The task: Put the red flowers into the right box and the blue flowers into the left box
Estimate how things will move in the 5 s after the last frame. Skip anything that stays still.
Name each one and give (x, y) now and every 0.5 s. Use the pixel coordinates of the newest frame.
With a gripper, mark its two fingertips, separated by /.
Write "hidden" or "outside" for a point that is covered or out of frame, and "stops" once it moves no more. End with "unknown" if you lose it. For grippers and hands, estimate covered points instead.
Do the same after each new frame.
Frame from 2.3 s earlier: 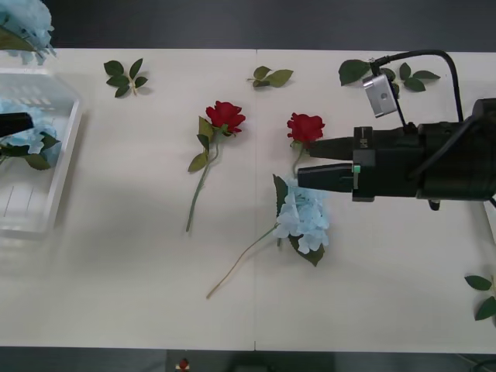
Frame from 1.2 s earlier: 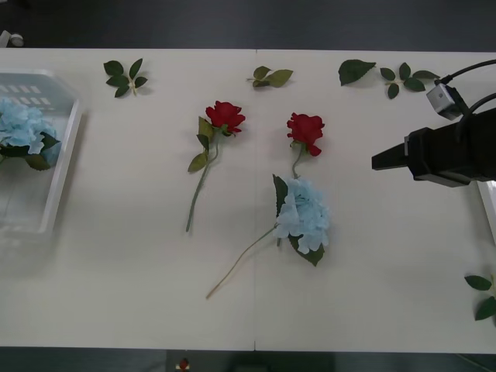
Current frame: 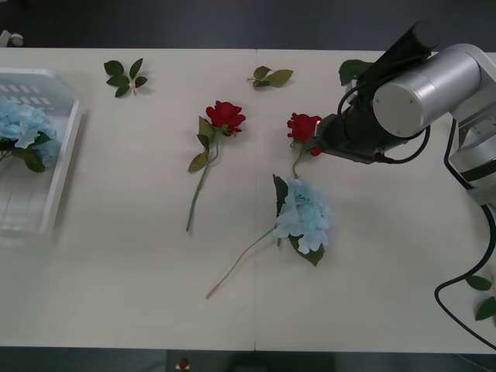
red rose with leaves: (214, 151) (214, 151) (214, 151) (214, 151) (215, 151) (216, 150) (217, 149) (189, 149) (154, 148) (147, 148) (199, 131)
red rose with bare stem: (298, 161) (298, 161) (298, 161) (298, 161) (300, 160) (304, 157) (308, 153) (319, 149) (331, 145) (339, 143) (339, 143)
blue hydrangea: (288, 227) (288, 227) (288, 227) (288, 227) (289, 228) (294, 229) (298, 231) stops
robot's left gripper: outside (108, 153)/(84, 126) (199, 152)/(170, 135) (221, 148)/(190, 131) (231, 154)/(201, 137) (232, 161)/(203, 144) (217, 151)/(215, 149) (205, 128)/(205, 128) (141, 141)/(140, 141) (150, 164)/(150, 164) (213, 146)/(213, 146)
robot's right gripper: (310, 145)/(351, 156) (296, 148)/(335, 159) (289, 153)/(326, 162) (288, 156)/(324, 165) (302, 158)/(314, 161) (308, 160)/(308, 160) (306, 143)/(306, 143) (340, 114)/(340, 115) (346, 110)/(354, 114) (330, 103)/(369, 120) (329, 104)/(366, 117)

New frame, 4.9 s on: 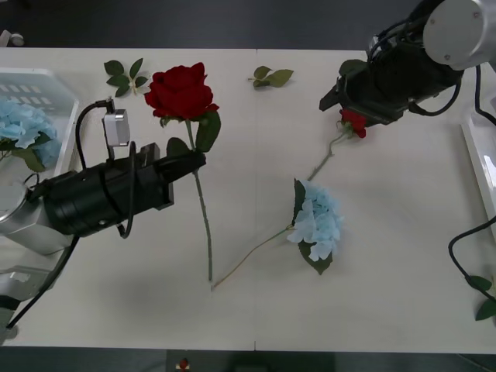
red rose with leaves: (190, 141) (236, 89) (251, 84) (263, 80) (270, 84) (274, 87) (274, 87) (274, 87) (274, 87) (274, 82) (305, 72)
robot's left gripper: (201, 156)/(201, 156) (248, 102)/(248, 102) (260, 93)/(260, 92) (277, 79)/(277, 79) (290, 86)/(290, 86) (290, 86)/(290, 86) (289, 85)/(289, 84) (289, 85)/(289, 84) (289, 85)/(289, 84) (274, 96)/(266, 86) (202, 148)/(201, 127)
robot's right gripper: (324, 106)/(363, 121) (365, 120)/(389, 118) (401, 172)/(403, 139) (375, 214)/(370, 169) (317, 206)/(322, 169) (289, 181)/(301, 159) (272, 185)/(289, 165) (271, 177)/(281, 167) (276, 172)/(276, 171) (276, 172)/(276, 171) (299, 147)/(300, 146)

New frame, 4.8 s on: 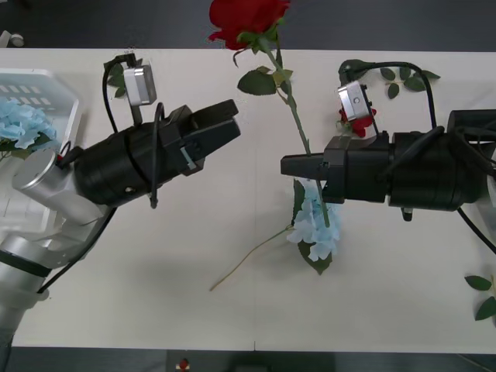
red rose with leaves: (274, 79) (353, 62) (450, 84) (491, 88) hidden hidden (490, 138) (490, 138) (490, 138) hidden (490, 138)
robot's left gripper: (234, 125)/(234, 107) (149, 157)/(139, 133) (116, 159)/(101, 134) (125, 163)/(105, 140) (157, 173)/(142, 147) (178, 192)/(160, 161) (195, 177)/(176, 147) (195, 173)/(177, 142) stops
robot's right gripper: (282, 162)/(282, 162) (357, 139)/(357, 139) (464, 147)/(465, 147) outside outside outside outside outside (454, 161)/outside (361, 143)/(402, 159) (338, 136)/(374, 152)

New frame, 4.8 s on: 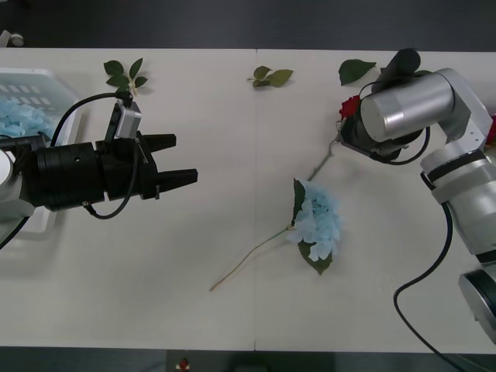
red rose with bare stem: (339, 143) (339, 143) (339, 143) (343, 146) (346, 149) (392, 123) (446, 93) (491, 85) hidden hidden hidden
blue hydrangea: (299, 231) (299, 231) (299, 231) (306, 235) (311, 238) stops
robot's right gripper: (341, 138)/(378, 155) (334, 134)/(368, 151) (334, 134)/(361, 147) (348, 138)/(350, 139) (347, 139)/(347, 139) (356, 112)/(357, 112) (430, 87)/(430, 87) outside outside outside outside

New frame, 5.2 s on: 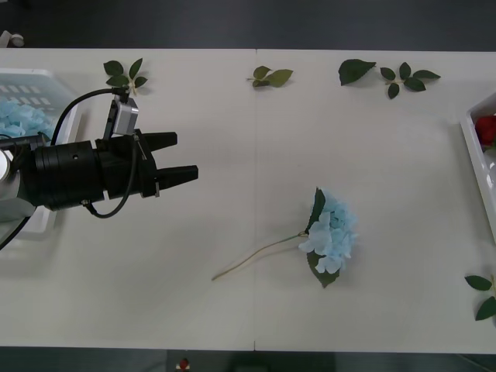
robot's right gripper: outside outside (477, 123)/outside (412, 147)/(460, 173) (396, 185)/(442, 215) (368, 205)/(412, 241) (307, 217)/(338, 263) (290, 220)/(314, 265) (282, 214)/(301, 257) (280, 215)/(297, 255) (283, 218)/(299, 257)

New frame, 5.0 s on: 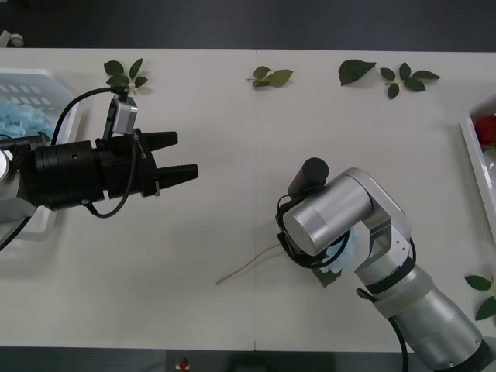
blue hydrangea: (312, 239) (313, 239) (313, 235) (319, 217) (342, 171) (361, 128) (358, 116) (313, 113) (272, 112) (260, 115) (257, 116)
robot's left gripper: (196, 168)/(178, 139) (196, 168)/(178, 139) (196, 167)/(178, 138) (196, 167)/(178, 138) (196, 167)/(178, 138) (176, 167)/(162, 136) (163, 184)/(164, 160) (189, 216)/(205, 196) (221, 232)/(236, 212) (254, 229)/(260, 210) (267, 213)/(268, 207)
robot's right gripper: (283, 218)/(299, 257) (287, 229)/(295, 248) (291, 238)/(291, 238) (296, 227)/(296, 227) (318, 186)/(318, 186) (341, 154)/(341, 154) (326, 165)/(326, 165) (264, 150)/(264, 150) (239, 151)/(239, 151) (225, 158)/(226, 158) (225, 158)/(225, 158)

